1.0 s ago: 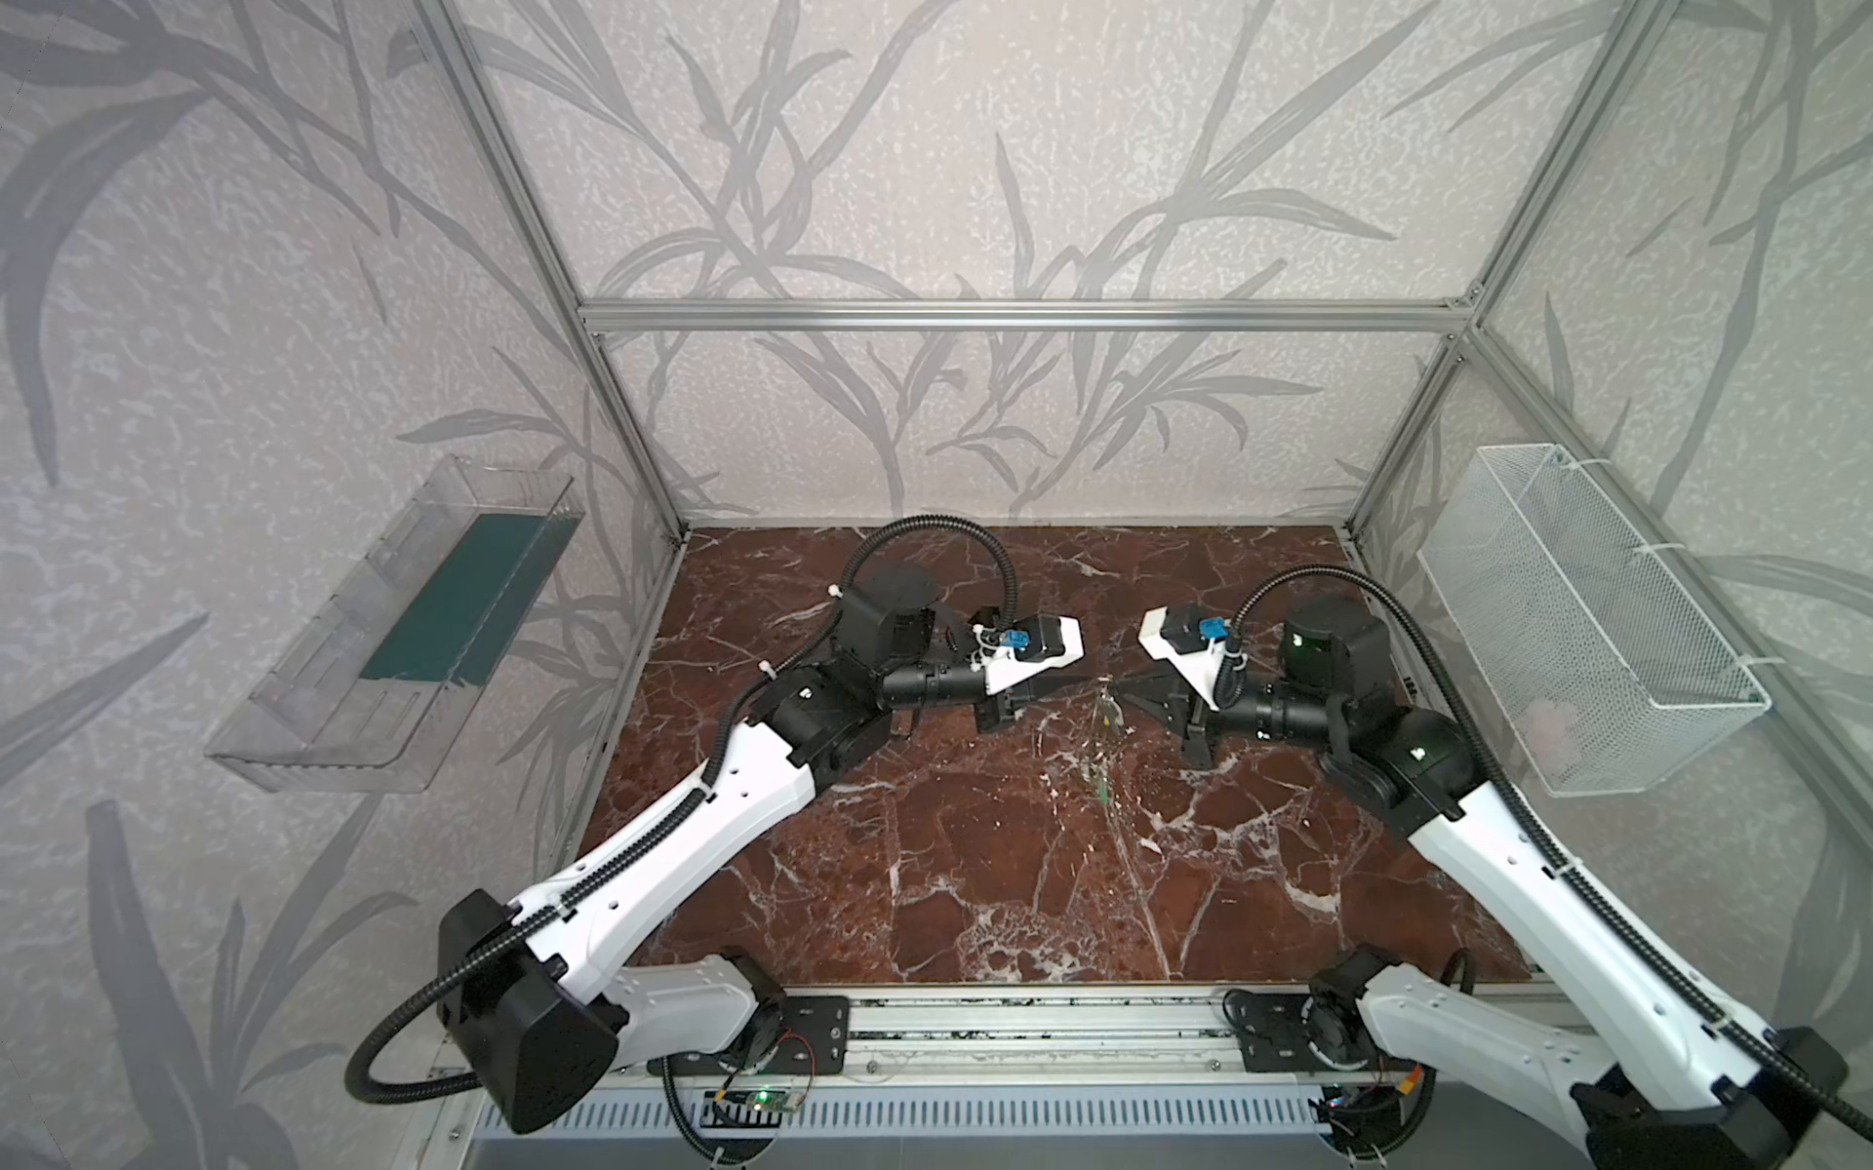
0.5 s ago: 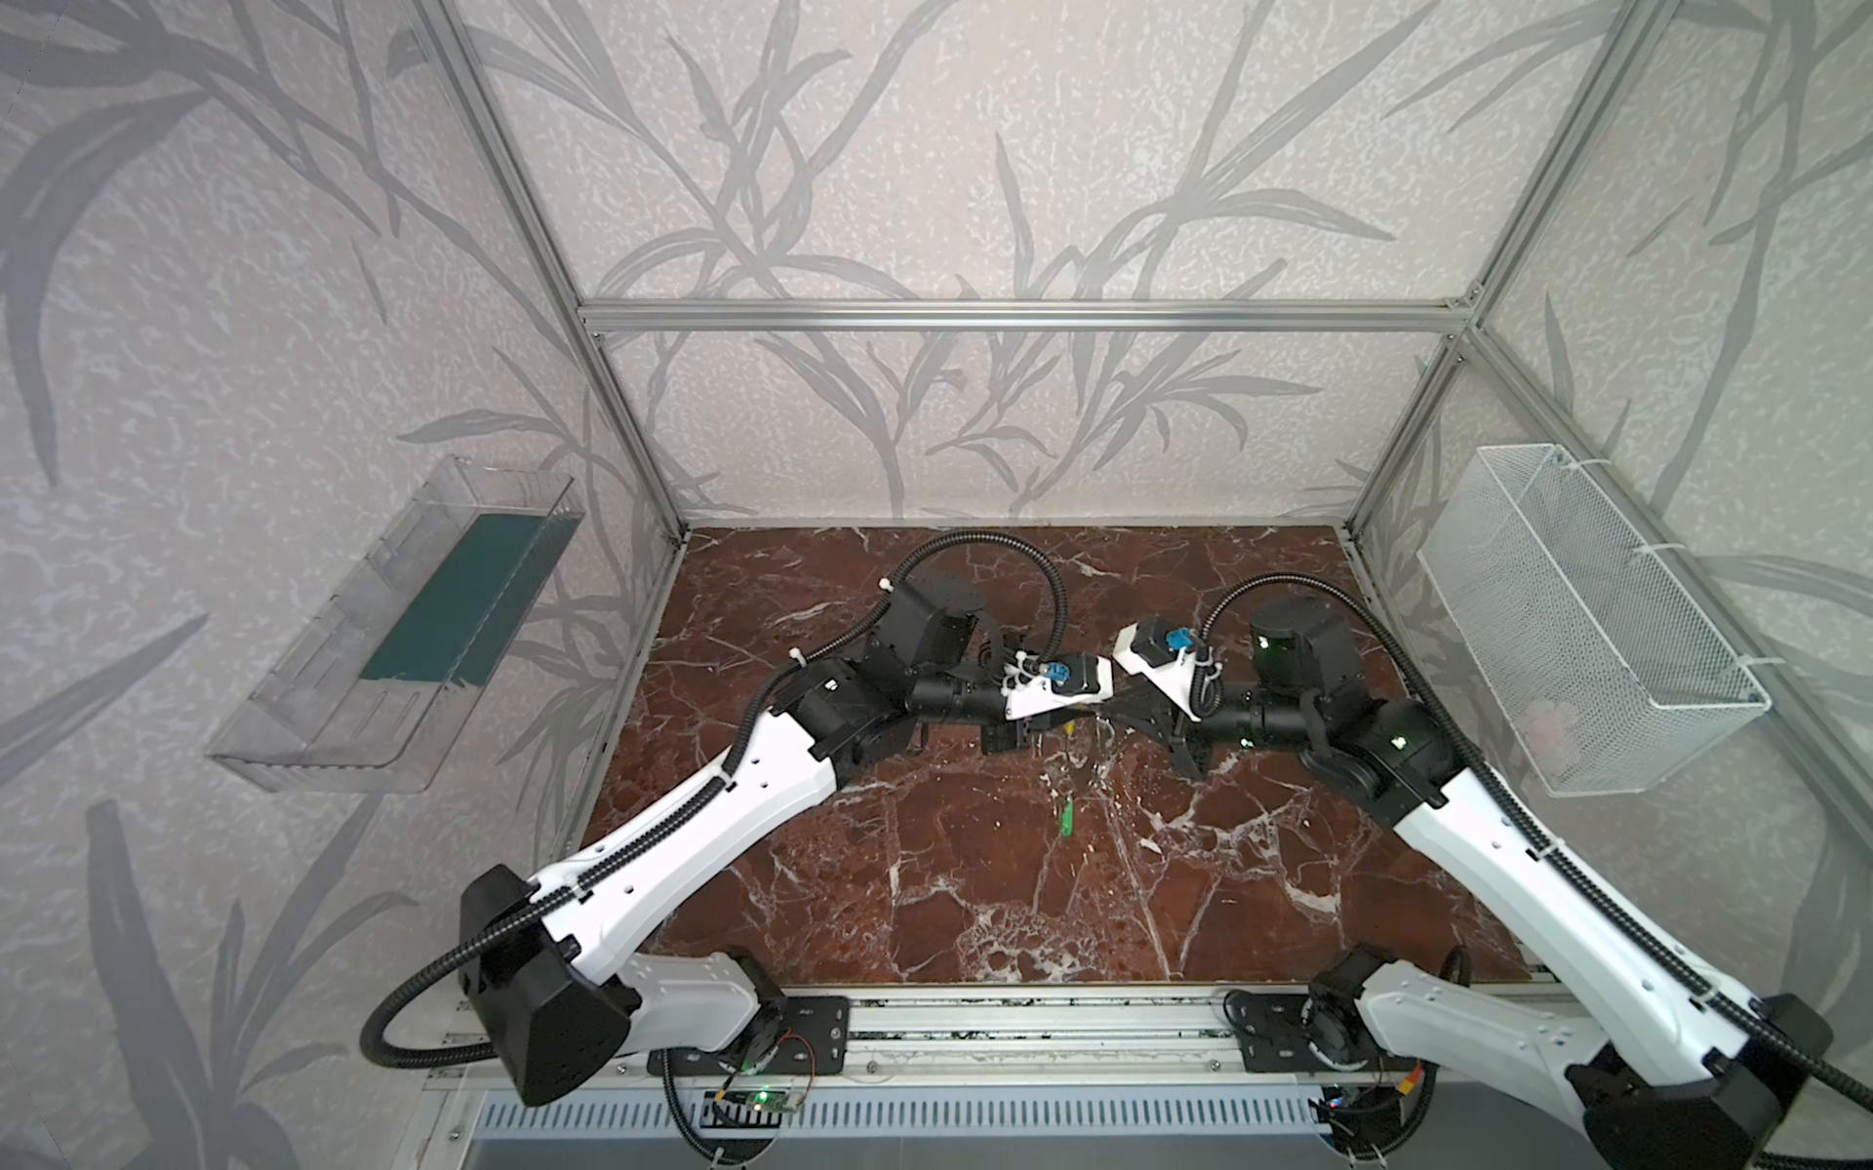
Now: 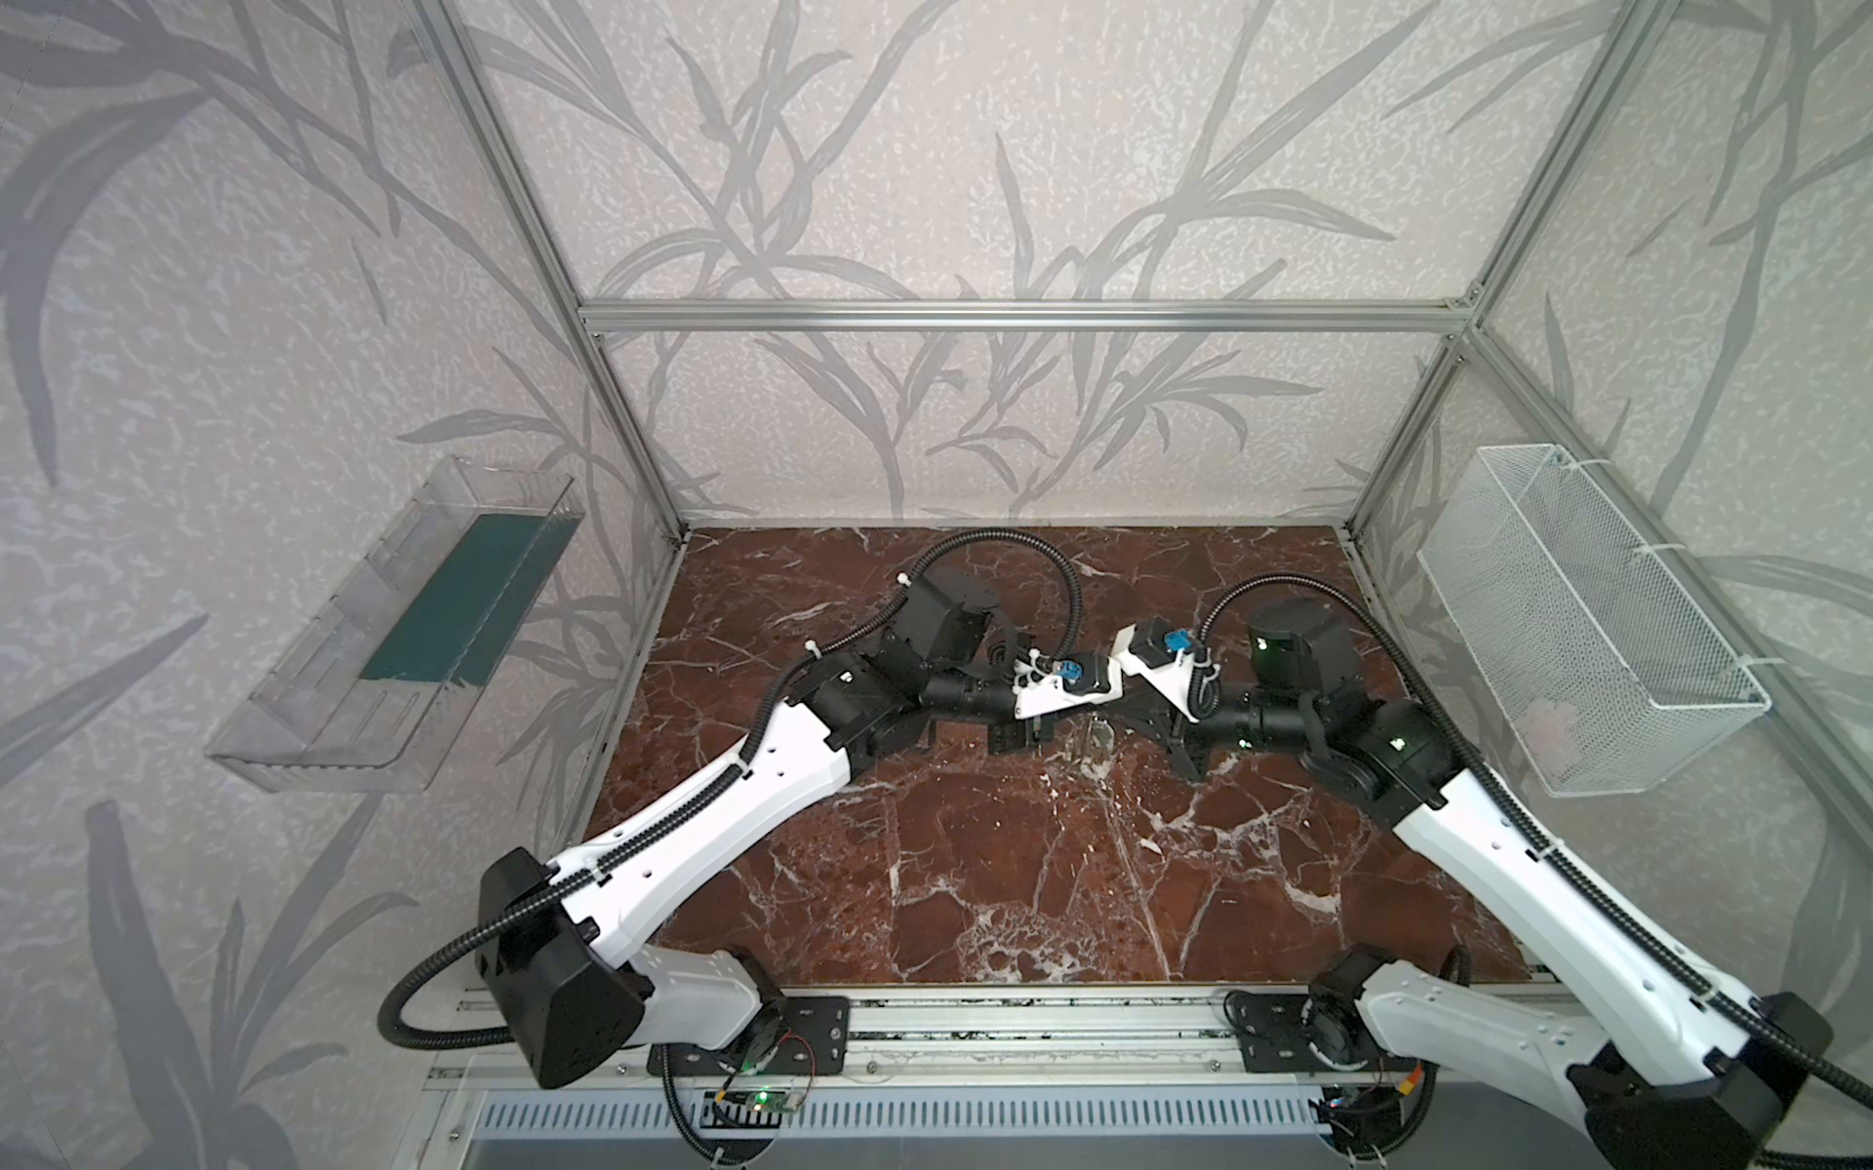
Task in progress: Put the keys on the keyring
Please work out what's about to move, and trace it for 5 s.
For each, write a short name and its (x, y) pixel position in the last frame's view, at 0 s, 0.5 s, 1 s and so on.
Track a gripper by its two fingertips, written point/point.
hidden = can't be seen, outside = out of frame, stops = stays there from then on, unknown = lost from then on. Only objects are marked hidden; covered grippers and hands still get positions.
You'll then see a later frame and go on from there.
key with green tag: (1092, 775) (1092, 772) (1081, 758) (1079, 766) (1054, 779) (1010, 781) (1054, 769) (1059, 778) (1082, 770) (1113, 773) (1102, 780)

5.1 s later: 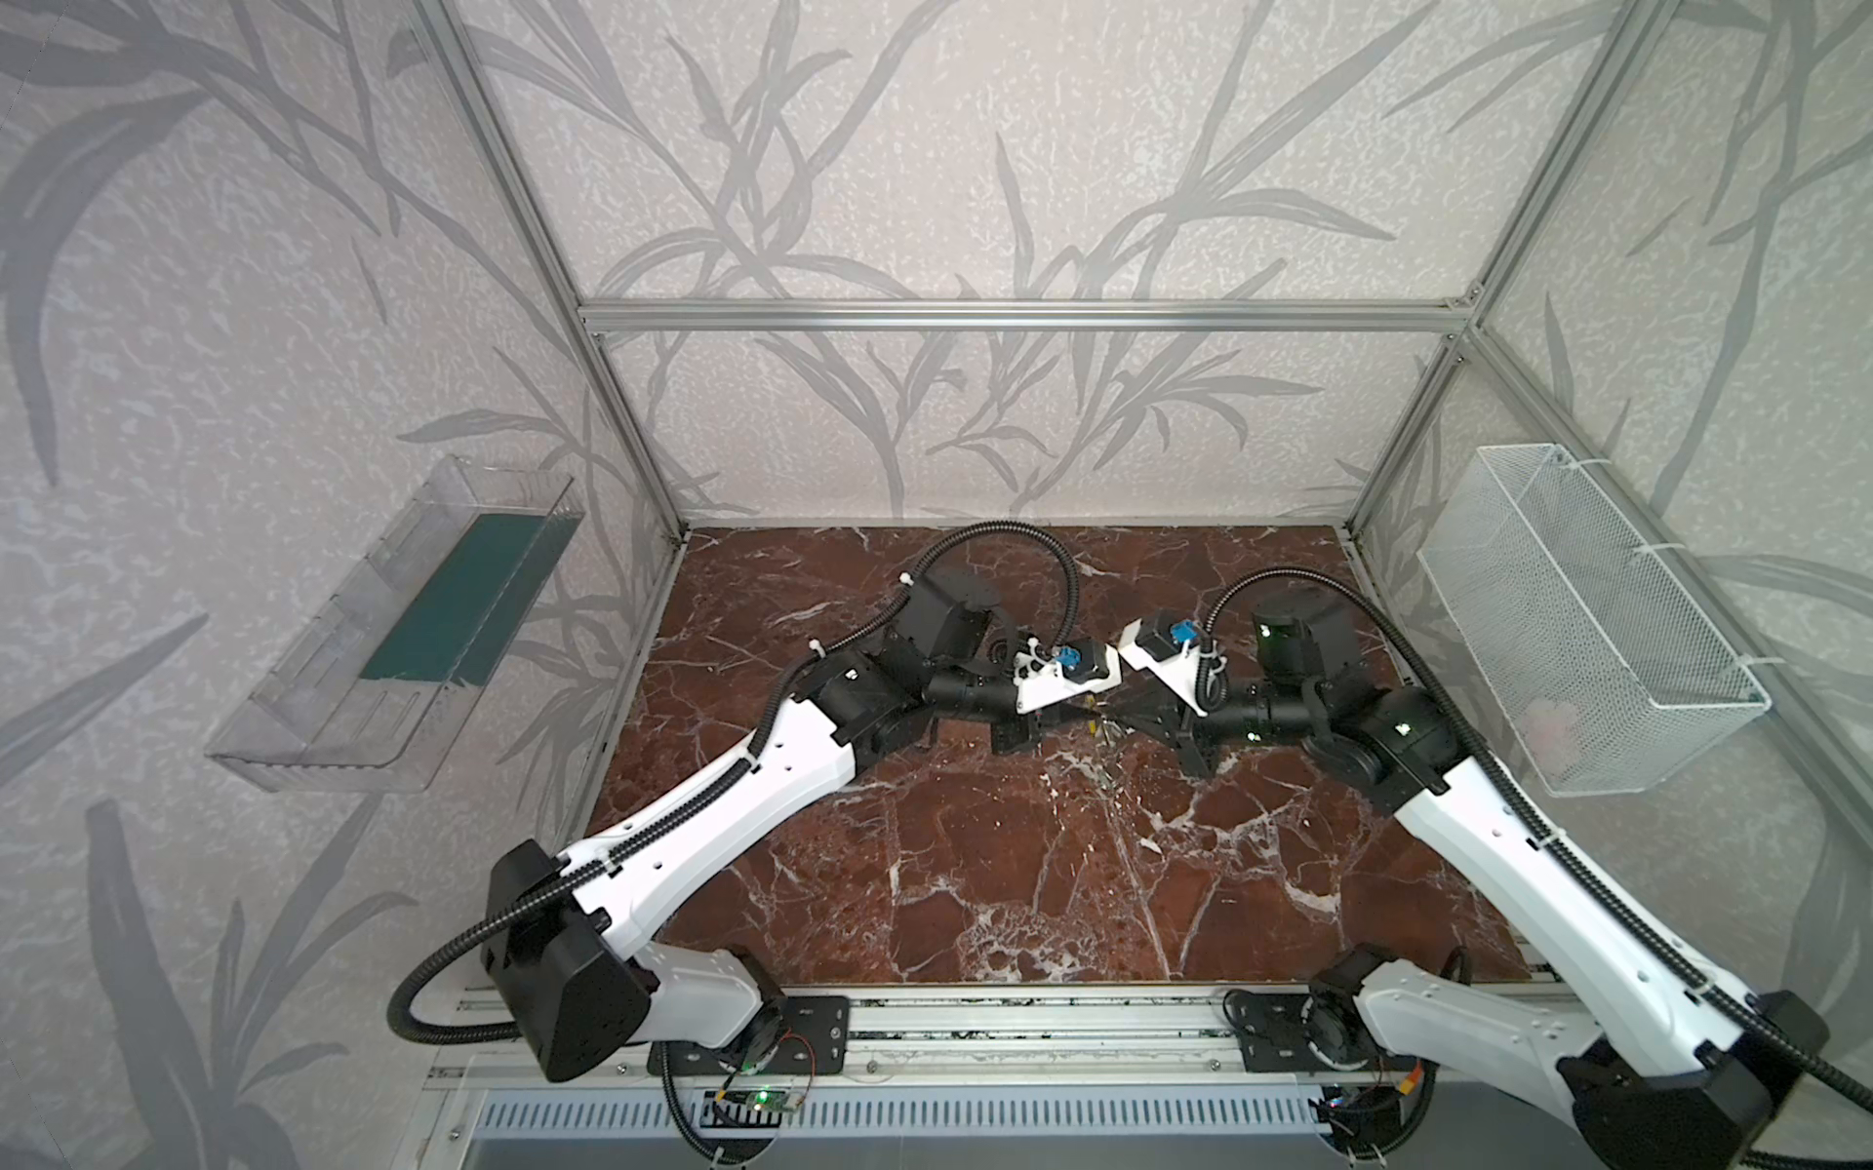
large metal keyring with yellow sleeve: (1095, 743) (1089, 743) (1118, 716) (1115, 715) (1115, 724) (1112, 731) (1104, 710) (1045, 684) (1039, 744) (1048, 784) (1048, 784)
key with green tag: (1100, 781) (1077, 790) (1108, 756) (1105, 744) (1109, 759) (1095, 783) (1105, 730) (1028, 680) (991, 707) (1001, 720) (1001, 720)
left gripper: (1115, 696)/(1115, 708) (1115, 690)/(1115, 702) (1127, 671)/(1127, 680) (1130, 663)/(1130, 671) (1133, 673)/(1133, 682) (1135, 677)/(1134, 686) (1092, 683)/(1088, 696) (965, 675)/(952, 696) (914, 694)/(901, 714) (860, 699)/(842, 715) (816, 698)/(796, 710)
right gripper: (1103, 696)/(1103, 708) (1106, 696)/(1106, 708) (1151, 708)/(1135, 730) (1135, 688)/(1130, 702) (1134, 690)/(1131, 702) (1139, 686)/(1139, 701) (1116, 696)/(1113, 710) (1037, 669)/(1034, 684) (1064, 749)/(1064, 770) (1140, 778)/(1145, 804) (1179, 732)/(1187, 762)

